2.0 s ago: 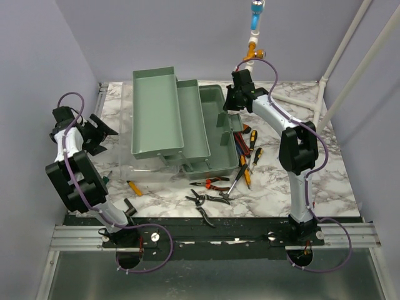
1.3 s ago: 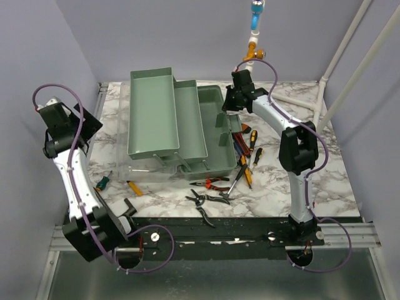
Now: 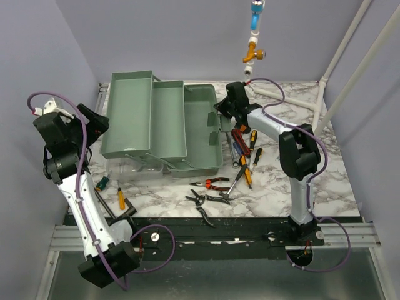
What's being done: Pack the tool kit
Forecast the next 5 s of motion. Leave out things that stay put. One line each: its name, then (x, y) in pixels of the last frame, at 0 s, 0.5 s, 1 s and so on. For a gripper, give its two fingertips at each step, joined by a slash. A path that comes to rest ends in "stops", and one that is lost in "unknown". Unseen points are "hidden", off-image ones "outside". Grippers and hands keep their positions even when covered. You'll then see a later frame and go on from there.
green cantilever toolbox: (163, 126) (156, 108) (156, 108) (156, 108) (156, 108) (156, 108) (159, 107) (165, 108) (169, 109) stops
robot's left gripper: (90, 132)/(106, 117) (93, 125)/(110, 112) (123, 141)/(141, 136) (153, 136)/(174, 140) (156, 124)/(175, 128) (165, 135)/(177, 136) (175, 135)/(176, 135) (186, 133)/(187, 133) (195, 120)/(213, 120) (185, 139)/(205, 145) (180, 183)/(199, 186)
robot's right gripper: (218, 107)/(218, 107) (214, 98)/(217, 102) (230, 91)/(243, 99) (241, 141)/(255, 144) (242, 151)/(256, 155) (243, 157)/(257, 161) (244, 160)/(257, 164) (246, 152)/(260, 156) (244, 165)/(258, 168) (244, 166)/(256, 171) (238, 170)/(248, 177)

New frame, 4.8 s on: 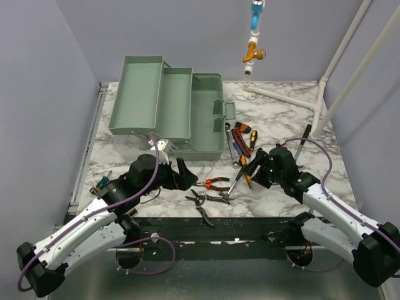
small claw hammer: (234, 183) (234, 183) (237, 175) (239, 168) (241, 165) (231, 149) (212, 127) (189, 108) (179, 110) (178, 114) (178, 115)
black wire strippers: (206, 204) (206, 204) (206, 204) (206, 204) (204, 200) (193, 191) (186, 186) stops
robot's left gripper: (179, 174)/(197, 176) (177, 192)/(197, 190) (193, 208)/(215, 208) (194, 205)/(212, 205) (193, 197)/(203, 196) (182, 182)/(191, 181) (169, 179)/(185, 178) (161, 192)/(181, 189) (164, 198)/(184, 193) (169, 196)/(187, 191) (176, 194)/(190, 191)
robot's right gripper: (242, 170)/(253, 177) (232, 175)/(242, 182) (235, 169)/(236, 170) (244, 158)/(245, 159) (246, 155)/(248, 156) (242, 149)/(244, 150) (214, 120)/(216, 121) (183, 95)/(185, 95) (174, 105)/(177, 106) (183, 103)/(196, 105) (224, 137)/(236, 138)

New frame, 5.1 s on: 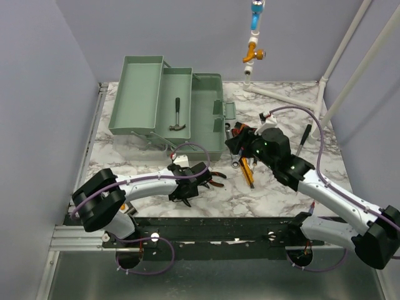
black wire strippers: (186, 186) (187, 190) (187, 192) (188, 193) (193, 194) (194, 193) (199, 180) (211, 132) (204, 125) (204, 131) (206, 134)
robot's left gripper: (176, 196)/(190, 193) (184, 196)/(187, 196) (180, 197)/(183, 197) (180, 201)/(183, 201) (184, 203)/(187, 203) (181, 202)/(193, 202) (174, 193)/(187, 193) (173, 196)/(187, 195) (174, 196)/(189, 196) stops
robot's right gripper: (227, 141)/(239, 141) (234, 146)/(246, 146) (220, 168)/(234, 166) (209, 193)/(221, 194) (200, 197)/(206, 198) (202, 196)/(203, 196) (207, 188)/(208, 187) (218, 137)/(220, 137) (208, 129)/(209, 129) (202, 131)/(209, 133) (215, 118)/(229, 120)

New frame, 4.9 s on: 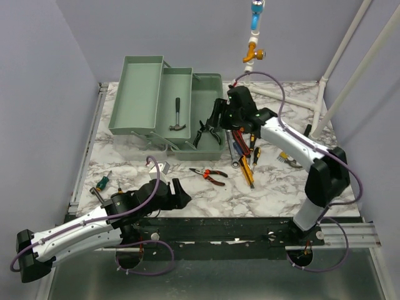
yellow utility knife: (246, 171) (246, 171) (246, 171) (245, 171) (243, 171) (238, 148) (218, 134) (203, 128) (201, 136) (206, 137) (206, 137)
small black and yellow screwdriver: (256, 161) (256, 161) hidden hidden (264, 165) stops
robot's left gripper: (175, 198)/(190, 198) (179, 196)/(193, 196) (179, 194)/(194, 195) (170, 189)/(184, 189) (164, 188)/(178, 187) (159, 186)/(173, 185) (161, 187)/(176, 186) (164, 187)/(179, 187) (167, 187)/(182, 187) (178, 187)/(195, 189) (189, 185)/(206, 191)
robot's right gripper: (209, 123)/(223, 125) (242, 141)/(257, 143) (241, 164)/(253, 166) (243, 167)/(246, 168) (241, 170)/(244, 171) (236, 141)/(238, 141) (213, 130)/(215, 130) (202, 127)/(205, 127) (199, 129)/(209, 130) (228, 118)/(242, 120) (253, 133)/(268, 138)

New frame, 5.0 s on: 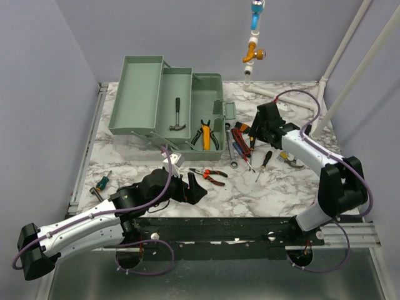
large black and yellow screwdriver: (252, 146) (252, 146) (256, 139) (243, 124) (228, 118) (227, 120) (227, 124) (184, 99) (154, 90) (142, 93) (134, 98)
robot's left gripper: (188, 185)/(206, 191) (187, 185)/(203, 192) (183, 184)/(200, 191) (175, 165)/(196, 169) (198, 144)/(218, 150) (224, 127)/(238, 131) (228, 127)/(229, 127) (189, 109)/(191, 109) (140, 86)/(142, 86) (137, 89)/(139, 90) (131, 82)/(151, 87)
robot's right gripper: (254, 133)/(268, 138) (249, 139)/(260, 142) (259, 135)/(261, 136) (244, 118)/(247, 119) (223, 113)/(224, 114) (224, 115)/(225, 116) (226, 120)/(228, 122) (238, 118)/(250, 124) (258, 141)/(276, 151) (262, 156)/(278, 164) (263, 158)/(270, 162)

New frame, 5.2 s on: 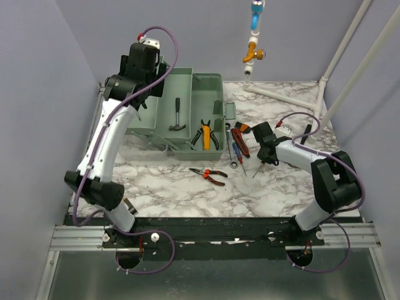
small black and yellow screwdriver: (262, 163) (255, 149) (238, 154) (238, 154) (235, 155) (183, 120) hidden hidden hidden hidden hidden
robot's left gripper: (129, 83)/(152, 87) (182, 121)/(203, 132) (216, 126)/(233, 132) (229, 130)/(244, 135) (240, 134)/(242, 135) (183, 99)/(187, 99) (135, 69)/(139, 70) (141, 75)/(154, 80) (139, 76)/(164, 81) (155, 104)/(178, 107) (163, 109)/(184, 113)
robot's right gripper: (267, 158)/(268, 158) (255, 144)/(257, 144) (236, 149)/(237, 148) (235, 149)/(236, 149) (233, 150)/(237, 145) (239, 147)/(250, 140) (239, 145)/(251, 142) (244, 146)/(261, 151) (243, 137)/(255, 140) (239, 141)/(251, 143) (240, 141)/(247, 142)

